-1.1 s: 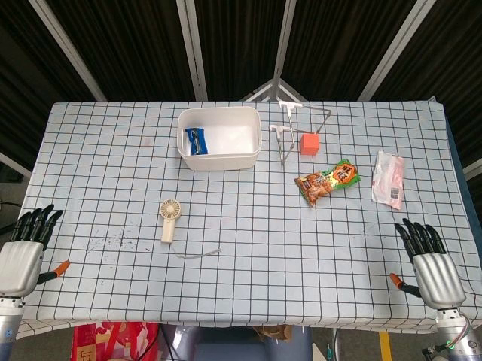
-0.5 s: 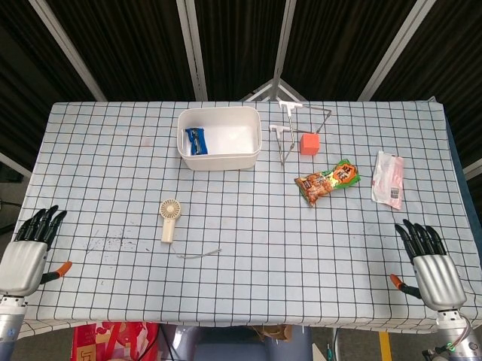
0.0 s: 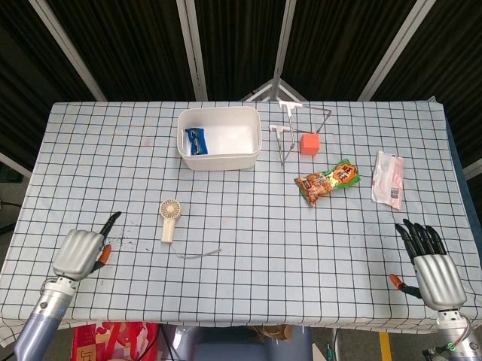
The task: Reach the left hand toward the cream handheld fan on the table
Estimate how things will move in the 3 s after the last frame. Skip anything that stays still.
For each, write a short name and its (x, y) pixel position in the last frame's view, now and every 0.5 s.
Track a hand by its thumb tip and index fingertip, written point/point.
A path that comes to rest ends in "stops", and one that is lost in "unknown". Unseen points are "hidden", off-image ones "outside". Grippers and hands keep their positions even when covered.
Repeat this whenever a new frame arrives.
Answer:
left robot hand: (109, 246)/(120, 213) (148, 249)/(159, 220) (156, 251)/(168, 222) (157, 250)/(169, 221) (155, 250)/(167, 220) (156, 250)/(168, 220) (157, 246)/(168, 215)

